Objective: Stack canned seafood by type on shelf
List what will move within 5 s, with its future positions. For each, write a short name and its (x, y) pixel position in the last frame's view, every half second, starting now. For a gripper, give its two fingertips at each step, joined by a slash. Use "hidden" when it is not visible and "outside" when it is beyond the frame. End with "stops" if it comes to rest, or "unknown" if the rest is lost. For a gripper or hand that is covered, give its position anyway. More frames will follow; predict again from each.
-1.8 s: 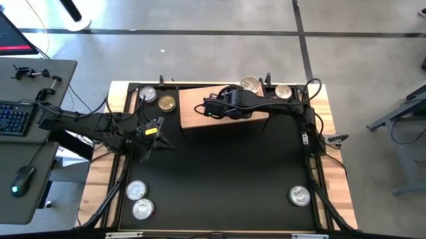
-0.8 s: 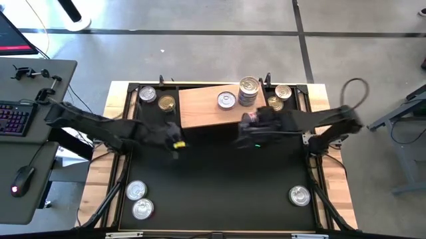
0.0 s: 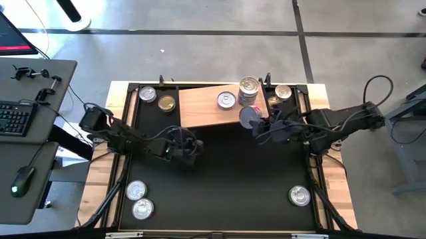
red-label silver can: (250, 117) (229, 116) (223, 105) (221, 95) (226, 92) (226, 93) (225, 95) stops
left gripper: (192, 158)/(198, 141) (183, 153)/(190, 137) (171, 161)/(178, 144) (159, 166)/(174, 145) (154, 167)/(175, 144) (152, 169)/(174, 147) (151, 170)/(174, 148) (151, 171)/(174, 149) (151, 171)/(174, 149) (152, 169)/(175, 147) (146, 172)/(175, 153)
right gripper: (250, 128)/(258, 110) (226, 127)/(238, 110) (219, 113)/(232, 102) (216, 101)/(230, 96) (218, 96)/(234, 91) (217, 96)/(235, 92) (215, 97)/(234, 94) (214, 97)/(234, 95) (213, 97)/(235, 94) (212, 98)/(238, 94) (218, 114)/(245, 101)

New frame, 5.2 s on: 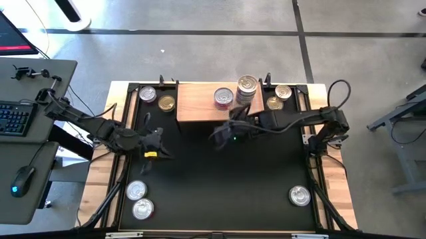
red-label silver can: (143, 209) (143, 209) (143, 209) (162, 202) (202, 181) (202, 181) (202, 181) (205, 181) (208, 181) (212, 180) (224, 173)
left gripper: (142, 174)/(174, 158) (151, 177)/(170, 167) (137, 214)/(152, 202) (155, 210)/(169, 195) (196, 190)/(207, 173) (183, 200)/(194, 179) (183, 202)/(193, 179) (193, 197)/(200, 175) (200, 192)/(205, 172) (201, 191)/(208, 173) (196, 191)/(204, 172)
right gripper: (223, 124)/(249, 106) (244, 138)/(264, 122) (248, 161)/(261, 145) (246, 161)/(261, 144) (245, 161)/(262, 144) (229, 166)/(244, 146) (219, 167)/(234, 147) (217, 167)/(233, 147) (218, 173)/(231, 156) (220, 183)/(227, 171) (227, 181)/(232, 164)

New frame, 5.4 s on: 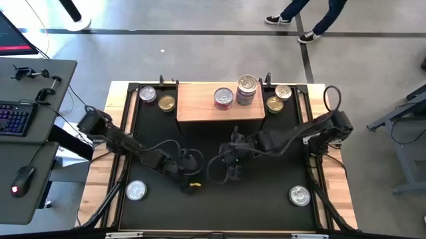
red-label silver can: (234, 167) (241, 163) (248, 159) (238, 169) (234, 161) (230, 152) (225, 142) (216, 128) (221, 95) (222, 92) (223, 92)
left gripper: (192, 191)/(202, 172) (174, 199)/(186, 181) (156, 207)/(171, 190) (142, 193)/(164, 177) (140, 193)/(161, 177) (138, 193)/(159, 177) (137, 193)/(158, 177) (142, 190)/(164, 173) stops
right gripper: (233, 179)/(235, 159) (242, 174)/(240, 155) (250, 169)/(246, 151) (240, 180)/(236, 161) (235, 171)/(234, 153) (230, 163)/(231, 144) (224, 153)/(228, 134) (215, 138)/(221, 121) (219, 104)/(226, 87) (221, 102)/(227, 82) (221, 101)/(227, 82)

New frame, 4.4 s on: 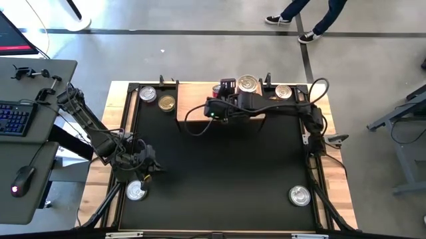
left gripper: (144, 189)/(166, 171) (143, 189)/(166, 172) (142, 190)/(166, 172) (142, 190)/(166, 172) (140, 190)/(166, 172) (138, 190)/(166, 173) (140, 190)/(170, 174) (147, 180)/(177, 162) (150, 153)/(176, 140) (148, 120)/(169, 117) (146, 98)/(162, 105)
right gripper: (221, 102)/(227, 82) (221, 101)/(227, 82) (221, 101)/(227, 82) (219, 103)/(227, 85) (217, 110)/(229, 95) (215, 116)/(231, 104) (224, 157)/(234, 140) (244, 172)/(257, 148) (256, 159)/(273, 137) (258, 152)/(275, 134) (259, 147)/(276, 131)

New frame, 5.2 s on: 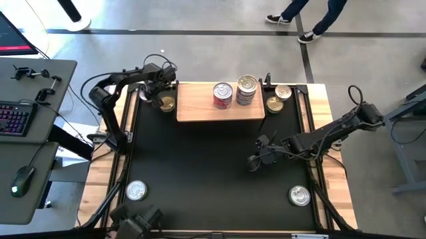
red-label silver can: (148, 94) (148, 96) (147, 104) (144, 117) (143, 126) (141, 138) (140, 149) (142, 155) (145, 161) (145, 169) (149, 178)
left gripper: (144, 97)/(160, 106) (144, 97)/(161, 106) (141, 103)/(160, 112) (137, 115)/(157, 123) (135, 124)/(157, 131) (133, 135)/(154, 143) (132, 144)/(152, 154) (134, 150)/(156, 160) (138, 156)/(159, 167) (138, 163)/(159, 175) (142, 172)/(162, 183)
right gripper: (258, 146)/(276, 131) (257, 146)/(277, 130) (257, 145)/(277, 130) (257, 145)/(277, 129) (256, 145)/(277, 129) (255, 145)/(276, 129) (254, 145)/(276, 129) (253, 146)/(275, 129) (252, 146)/(275, 129) (249, 142)/(273, 126) (236, 121)/(262, 112)

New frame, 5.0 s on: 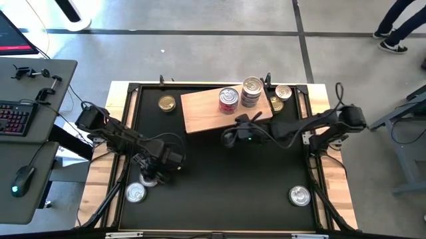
red-label silver can: (228, 102) (226, 98) (224, 94) stops
red-label silver can: (229, 97) (226, 93) (224, 89) stops
red-label silver can: (149, 178) (164, 180) (190, 174) (209, 167) (213, 163) (212, 162) (212, 162) (210, 161) (208, 163) (222, 157) (223, 156)
red-label silver can: (228, 106) (225, 102) (224, 98) stops
wooden shelf: (226, 109) (223, 105) (222, 101) stops
stack of gold-lid cans: (252, 92) (249, 89) (248, 86) stops
left gripper: (142, 172)/(162, 183) (155, 176)/(173, 181) (182, 177)/(195, 169) (202, 178)/(214, 161) (203, 181)/(217, 159) (196, 183)/(210, 160) (194, 185)/(208, 162) (195, 187)/(210, 165) (200, 184)/(212, 164) (186, 177)/(200, 157) (174, 178)/(190, 157)
right gripper: (236, 121)/(262, 112) (226, 115)/(251, 105) (231, 106)/(255, 95) (245, 122)/(268, 107) (251, 146)/(273, 130) (237, 151)/(257, 136) (220, 150)/(237, 133) (209, 157)/(226, 138) (206, 170)/(215, 151) (226, 168)/(225, 147) (230, 163)/(222, 147)

